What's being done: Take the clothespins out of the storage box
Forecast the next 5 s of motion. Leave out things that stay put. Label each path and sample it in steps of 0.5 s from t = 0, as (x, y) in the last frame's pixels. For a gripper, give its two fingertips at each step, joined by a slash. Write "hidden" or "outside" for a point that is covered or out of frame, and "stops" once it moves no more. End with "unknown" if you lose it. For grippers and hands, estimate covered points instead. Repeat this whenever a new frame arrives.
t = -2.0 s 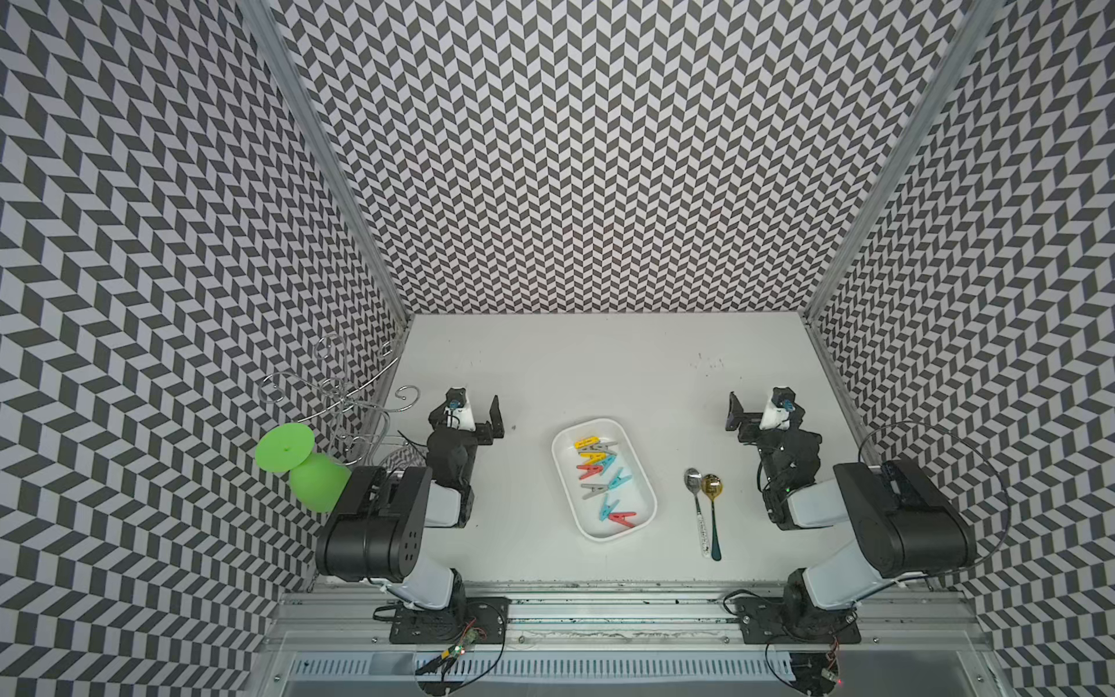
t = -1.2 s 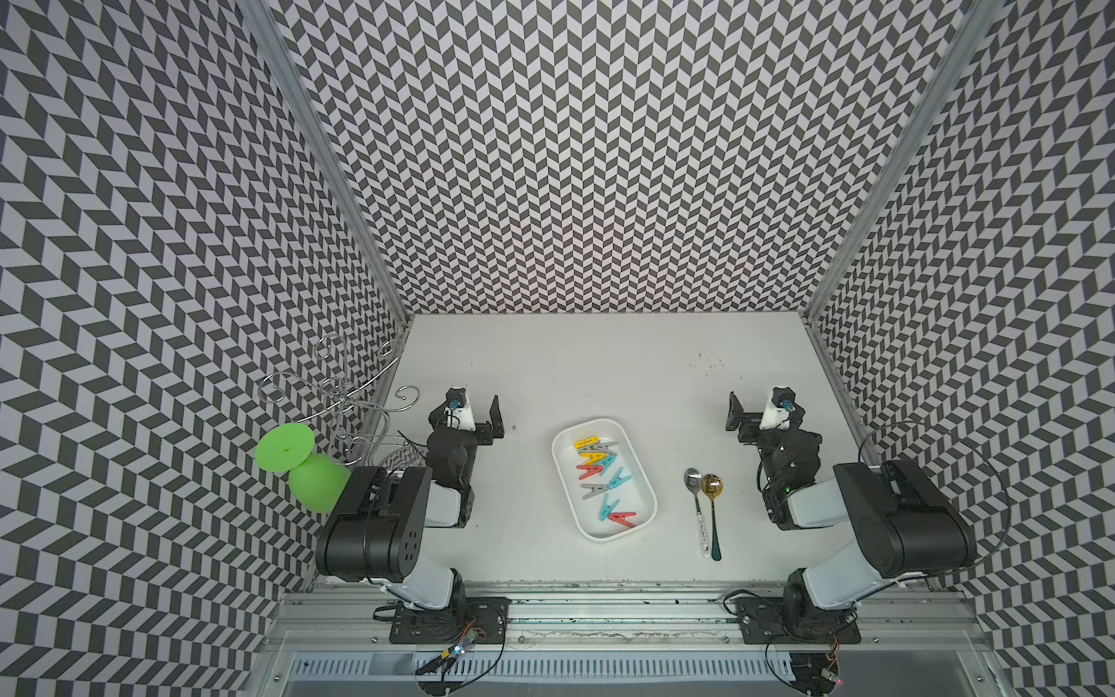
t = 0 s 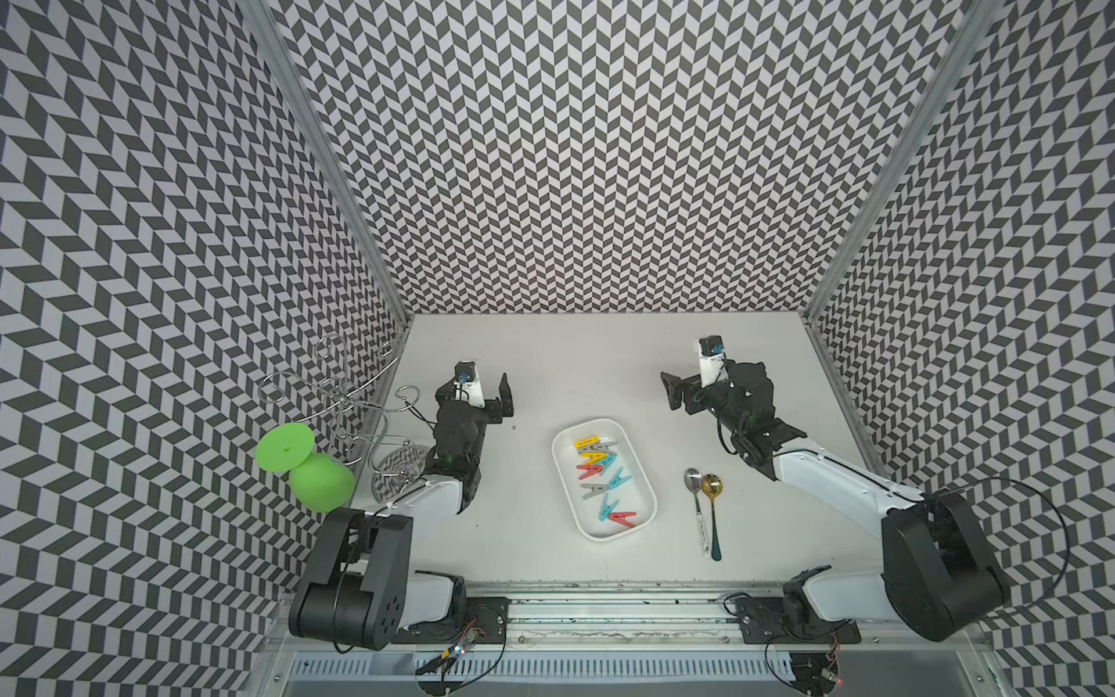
teal clothespin: (617, 481) (617, 481) (617, 481) (618, 481) (618, 481) (618, 481) hidden hidden (697, 426) (697, 425) hidden
robot's left gripper: (460, 377)/(505, 377) (506, 365)/(551, 371) (531, 375)/(576, 385) (530, 383)/(575, 393) (530, 386)/(576, 396) stops
robot's right gripper: (663, 374)/(702, 362) (608, 431)/(642, 413) (586, 464)/(618, 451) (604, 475)/(620, 471) (612, 468)/(626, 469) (615, 469)/(624, 470) (621, 455)/(622, 455) (683, 402)/(684, 402) (695, 414)/(700, 416) (681, 403)/(691, 406) (615, 416)/(624, 413)

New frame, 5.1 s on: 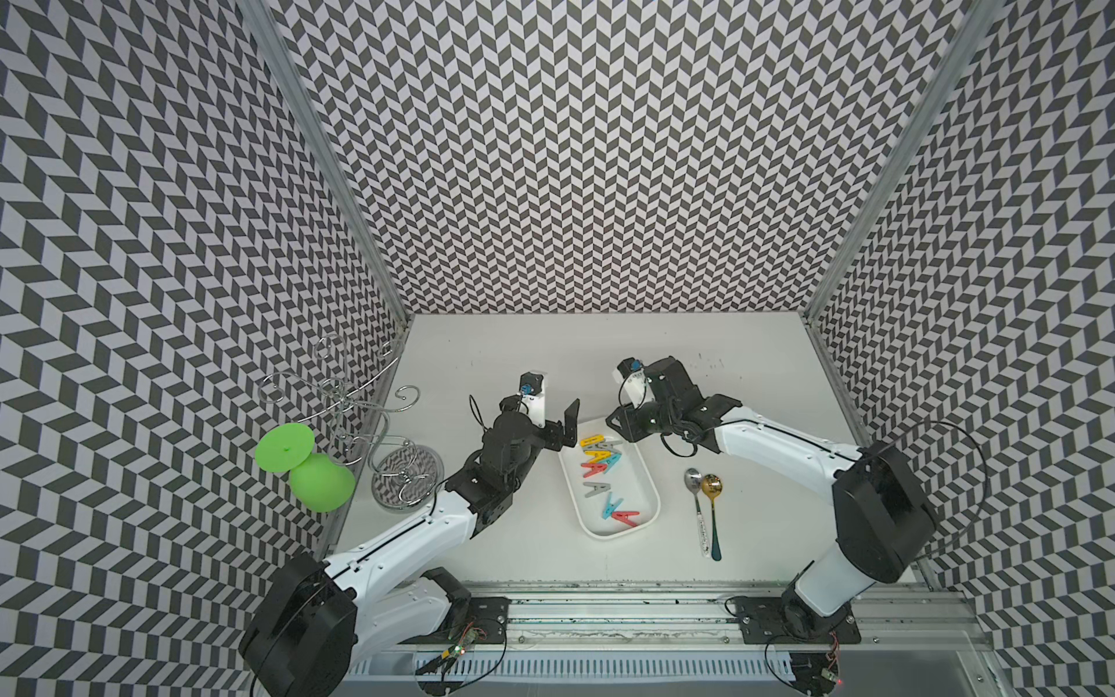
yellow clothespin: (592, 441) (592, 441) (592, 441) (594, 438) (616, 426) (654, 403) (671, 418) (666, 418) hidden hidden hidden
robot's right gripper: (607, 422)/(617, 418) (593, 440)/(606, 437) (592, 436)/(605, 435) (595, 436)/(598, 436) (593, 427)/(594, 427) (651, 392)/(652, 393) (673, 413)/(675, 414) (672, 407)/(680, 410) (626, 406)/(636, 402) (607, 442)/(615, 434) (613, 452)/(620, 443)

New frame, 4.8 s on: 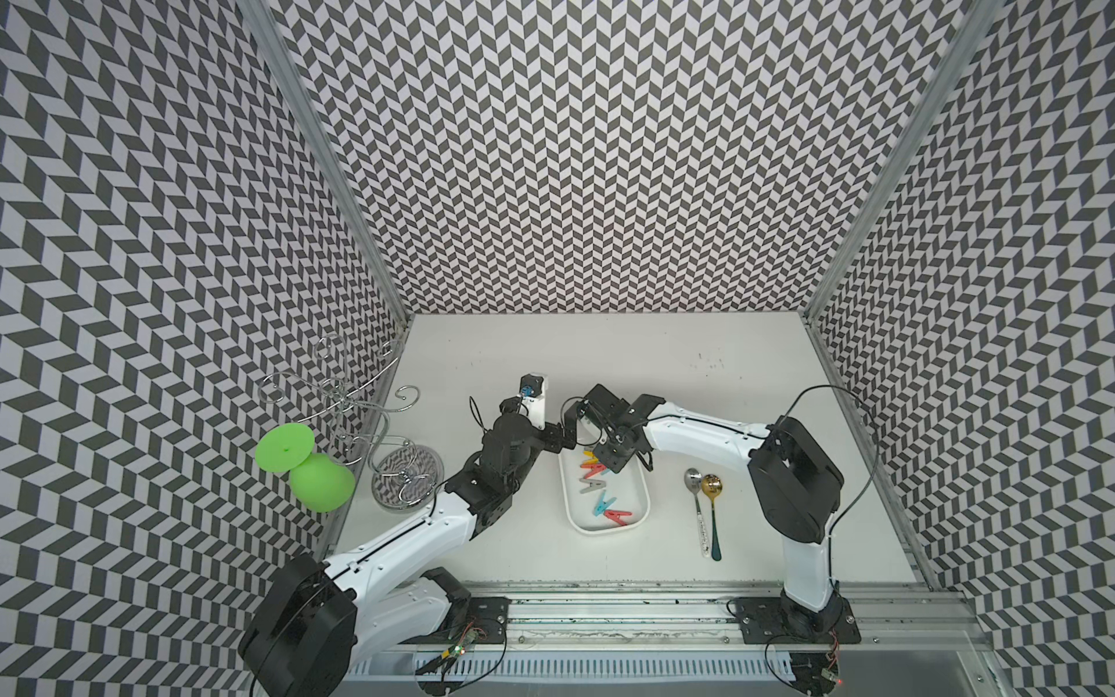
robot's right gripper: (611, 454)/(618, 446) (615, 452)/(621, 445) (617, 453)/(620, 449) (613, 444)/(614, 442) (646, 413)/(647, 412) (668, 428)/(670, 428) (665, 431)/(671, 430) (636, 415)/(644, 411) (605, 438)/(611, 429) (605, 448)/(611, 440) (603, 451)/(608, 445)

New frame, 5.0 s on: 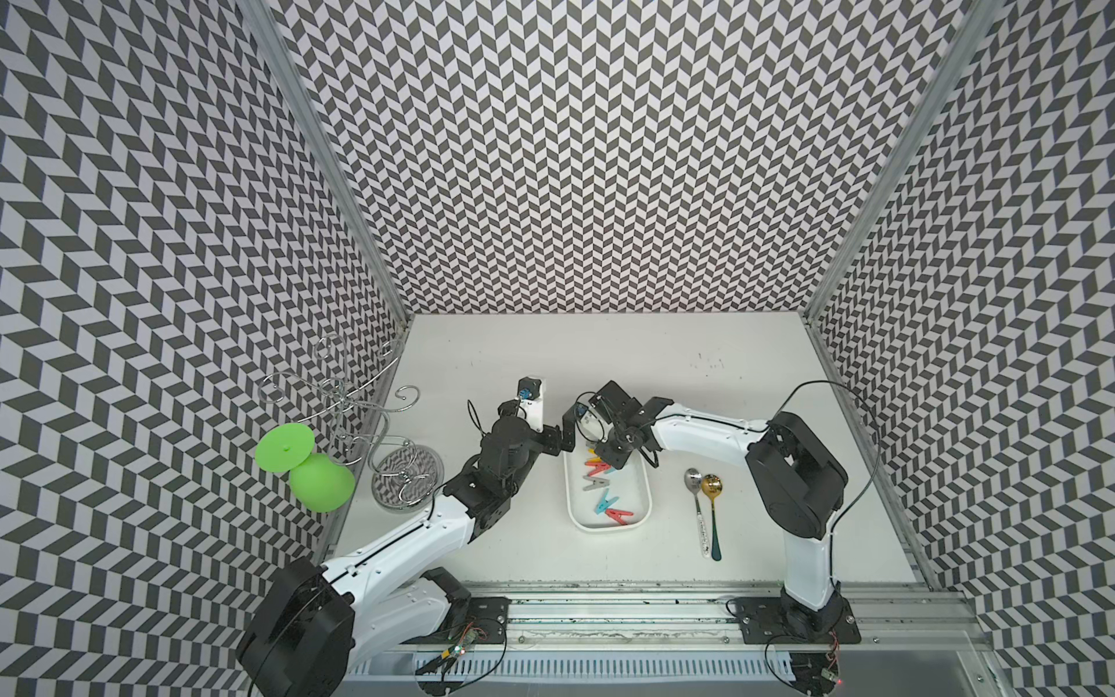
gray clothespin: (598, 444) hidden hidden hidden hidden (657, 441) (656, 441) (655, 441) hidden hidden hidden
robot's right gripper: (603, 451)/(608, 445) (600, 448)/(604, 443) (601, 448)/(602, 446) (608, 436)/(609, 435) (646, 426)/(648, 426) (655, 435)/(657, 435) (657, 441)/(663, 441) (641, 421)/(650, 417) (598, 445)/(605, 435) (589, 455)/(596, 446) (587, 457)/(593, 449)

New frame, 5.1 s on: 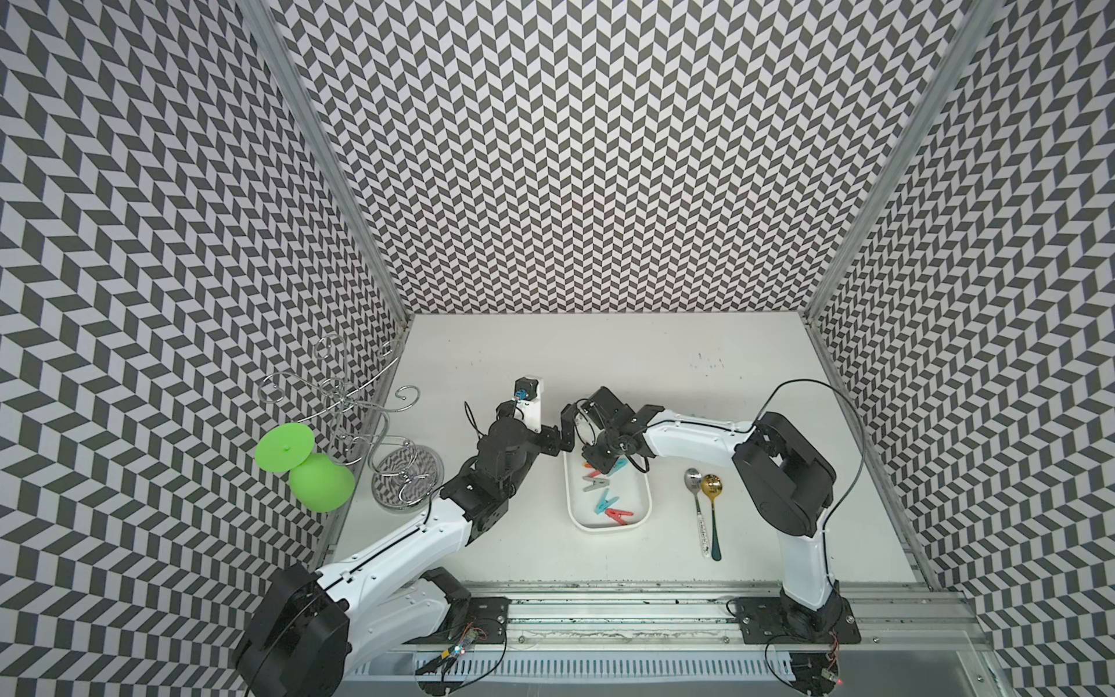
yellow clothespin: hidden (596, 455) (608, 437) hidden (679, 446) stops
robot's left gripper: (530, 396)/(575, 406) (530, 396)/(575, 406) (530, 396)/(575, 406) (530, 396)/(575, 406) (530, 396)/(575, 406) (538, 399)/(581, 412) (563, 406)/(602, 426) (567, 435)/(604, 452) (558, 457)/(595, 469) stops
robot's right gripper: (587, 457)/(592, 450) (588, 454)/(590, 452) (606, 429)/(607, 428) (672, 418)/(674, 418) (679, 433)/(683, 434) (660, 418)/(669, 417) (619, 434)/(626, 428) (617, 441)/(623, 435) (607, 455)/(613, 448) (610, 463)/(616, 454) (609, 466)/(615, 457)

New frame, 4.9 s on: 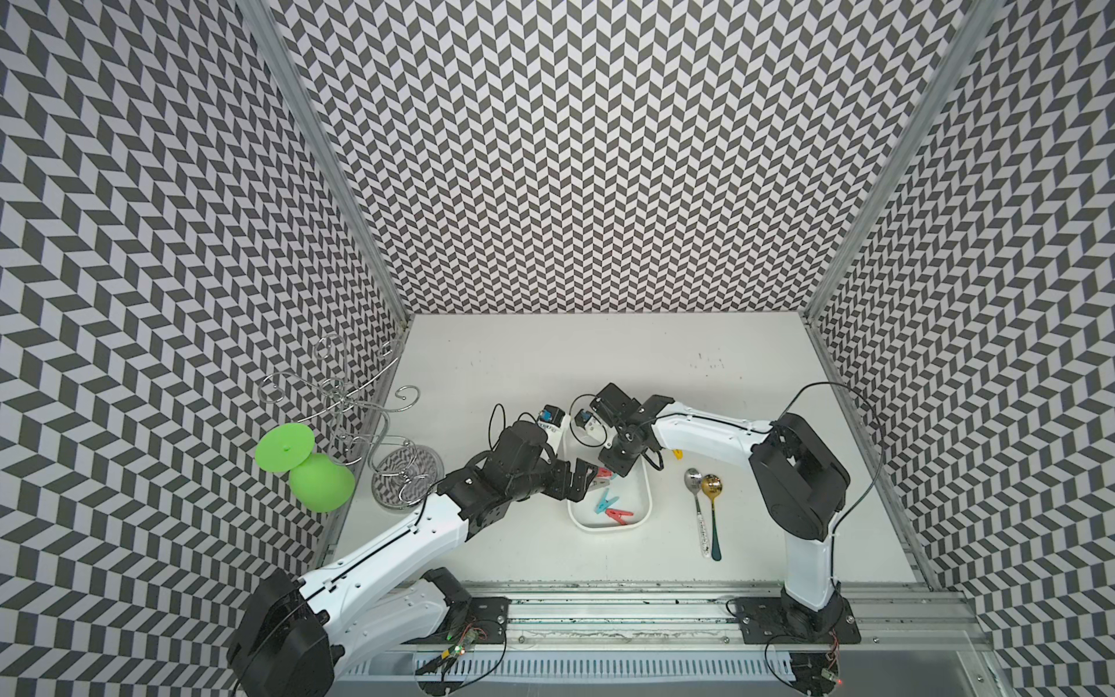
robot's right gripper: (609, 465)/(615, 456) (611, 469)/(617, 460) (613, 468)/(615, 465) (618, 435)/(620, 433) (668, 429)/(669, 429) (666, 446)/(669, 445) (665, 444)/(672, 442) (629, 436)/(637, 431) (600, 464)/(607, 455) (592, 466)/(600, 457) (593, 467)/(598, 462)

